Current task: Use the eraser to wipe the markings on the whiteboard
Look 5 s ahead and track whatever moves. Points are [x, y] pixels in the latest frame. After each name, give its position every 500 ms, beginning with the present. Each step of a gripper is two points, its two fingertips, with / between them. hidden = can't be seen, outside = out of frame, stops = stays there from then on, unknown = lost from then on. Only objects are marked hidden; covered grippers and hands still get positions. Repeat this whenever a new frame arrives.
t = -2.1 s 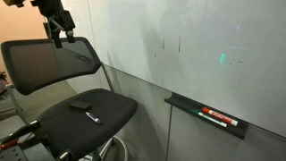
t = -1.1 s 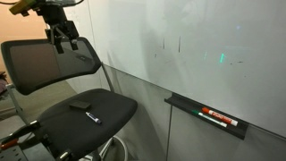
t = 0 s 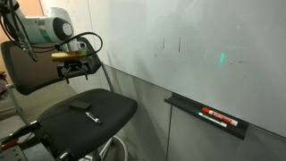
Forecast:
black whiteboard eraser: [80, 106] [80, 106] [80, 106] [80, 106] [80, 106] [81, 106] [82, 105] [83, 105] [87, 103] stops
gripper: [87, 79]/[70, 83] [81, 87]/[65, 91] [80, 96]/[64, 101] [85, 95]/[72, 102] [85, 98]/[72, 105] [86, 100]/[74, 107] [85, 101]/[77, 106] [81, 104]/[80, 105] [85, 103]/[78, 107] [91, 98]/[79, 105] [94, 96]/[83, 103]

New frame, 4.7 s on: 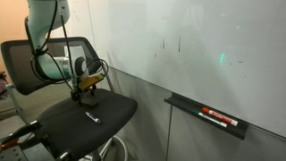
black whiteboard eraser: [88, 103] [88, 103] [89, 103] [97, 93] [112, 71] [119, 52] [117, 48] [119, 50] [136, 47] [149, 49] [159, 51]
gripper: [92, 96]/[81, 103] [95, 97]/[83, 105] [93, 101]/[85, 107] [97, 98]/[90, 103] [118, 68]/[111, 73] [128, 48]/[120, 55] [118, 42]/[111, 51] [123, 47]/[118, 56] [139, 45]/[134, 51] [154, 49]/[149, 52] [161, 52]/[156, 55]

